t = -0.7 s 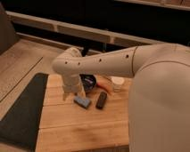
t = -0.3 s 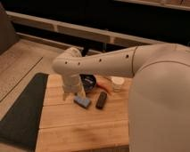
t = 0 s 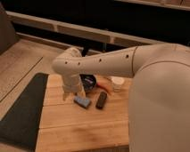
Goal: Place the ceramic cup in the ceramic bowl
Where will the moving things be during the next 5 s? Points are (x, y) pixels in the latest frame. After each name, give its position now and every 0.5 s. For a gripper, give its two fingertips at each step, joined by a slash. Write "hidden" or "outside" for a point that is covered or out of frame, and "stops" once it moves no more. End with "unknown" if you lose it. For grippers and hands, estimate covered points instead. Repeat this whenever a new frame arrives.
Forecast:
robot's right gripper: (66, 100)/(85, 98) (66, 100)/(85, 98) (66, 100)/(85, 98) (70, 92)/(88, 90) (82, 79)/(100, 80) (88, 78)/(106, 80) (110, 76)/(126, 81) (111, 76)/(127, 81) (115, 74)/(130, 78) (107, 77)/(121, 79) (105, 77)/(119, 79)

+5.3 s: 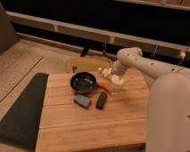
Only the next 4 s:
white ceramic cup: (118, 84) (118, 84) (118, 84) (116, 81) (111, 75) (106, 69) (94, 73) (85, 78) (85, 80)
robot's right gripper: (105, 77)/(119, 79) (106, 77)/(120, 79) (104, 80)/(118, 81) (108, 82)/(114, 83) (111, 78)/(112, 79) (99, 66)/(100, 66) (81, 74)/(82, 74) (78, 79)/(81, 77) (75, 82)/(86, 76)

